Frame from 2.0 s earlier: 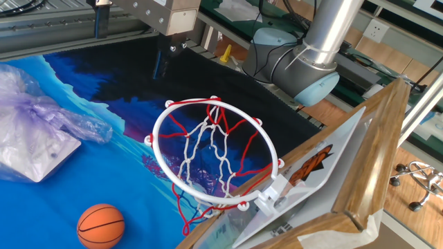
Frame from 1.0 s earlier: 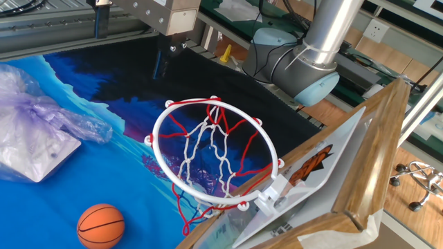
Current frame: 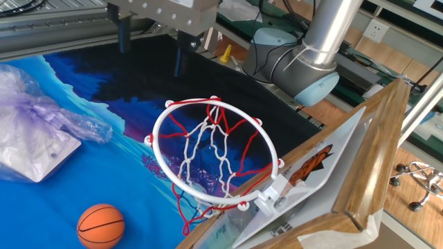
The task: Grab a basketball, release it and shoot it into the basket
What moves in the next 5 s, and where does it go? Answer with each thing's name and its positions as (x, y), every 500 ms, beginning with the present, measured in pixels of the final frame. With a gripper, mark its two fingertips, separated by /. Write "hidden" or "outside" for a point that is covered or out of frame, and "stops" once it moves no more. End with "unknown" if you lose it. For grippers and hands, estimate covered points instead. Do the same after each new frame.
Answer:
robot gripper: (124, 53)/(179, 76) (135, 62)/(167, 75) (147, 80)/(152, 83) (154, 75)/(159, 77) (163, 42)/(168, 43) (181, 28)/(188, 29) (157, 82)/(163, 84) (154, 88)/(161, 89) (150, 95)/(156, 97) (87, 120)/(108, 124) (73, 157)/(99, 156)

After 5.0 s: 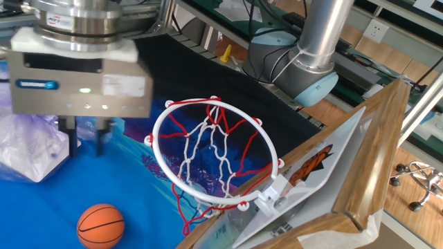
robot gripper: (73, 157)/(99, 156) (77, 148)/(116, 146) (82, 149)/(121, 145) (75, 146)/(116, 143) (54, 181)/(96, 172) (40, 225)/(87, 204) (56, 223)/(118, 183) (65, 238)/(127, 193) (63, 248)/(125, 204) (64, 248)/(127, 212) (72, 248)/(128, 215)

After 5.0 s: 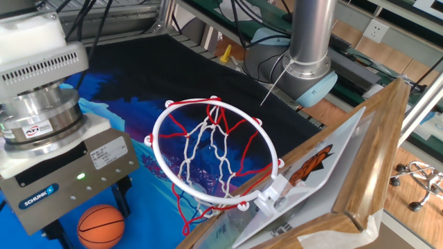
small orange basketball: (101, 227) (101, 226) (102, 223) (103, 214) (98, 183) (103, 140) (129, 117) (143, 103) (128, 104) (116, 108) (116, 109)
robot gripper: (72, 248)/(128, 215) (77, 248)/(125, 216) (79, 242)/(127, 212) (79, 233)/(128, 204) (71, 199)/(125, 174) (76, 158)/(132, 133) (103, 135)/(155, 111) (116, 119)/(170, 99) (100, 120)/(154, 101) (87, 123)/(143, 104) (87, 123)/(143, 105)

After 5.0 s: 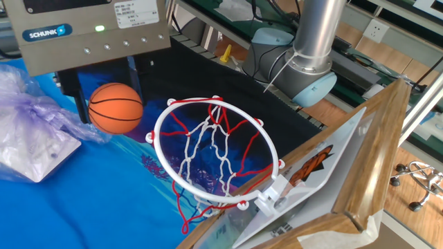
small orange basketball: (116, 109) (112, 113) (110, 93) (132, 55) (181, 42) (216, 76) (222, 96) (215, 108) (213, 114) (225, 114) (235, 111)
robot gripper: (87, 123)/(143, 105) (82, 127)/(141, 111) (78, 106)/(141, 90) (98, 68)/(164, 51) (148, 59)/(213, 38) (186, 97)/(246, 72) (192, 118)/(253, 91) (184, 127)/(244, 103) (183, 133)/(242, 109) (194, 132)/(253, 107) (204, 129)/(264, 104)

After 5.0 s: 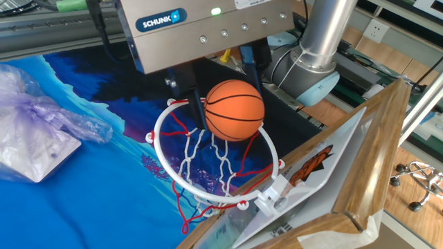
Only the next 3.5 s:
small orange basketball: (235, 111) (232, 110) (235, 108) (174, 224) (110, 93) (133, 84) (163, 72) (186, 63)
robot gripper: (204, 129)/(264, 104) (201, 128)/(262, 104) (205, 127)/(264, 102) (193, 133)/(255, 114) (197, 130)/(258, 109) (188, 122)/(249, 102) (176, 112)/(238, 94) (166, 104)/(229, 88)

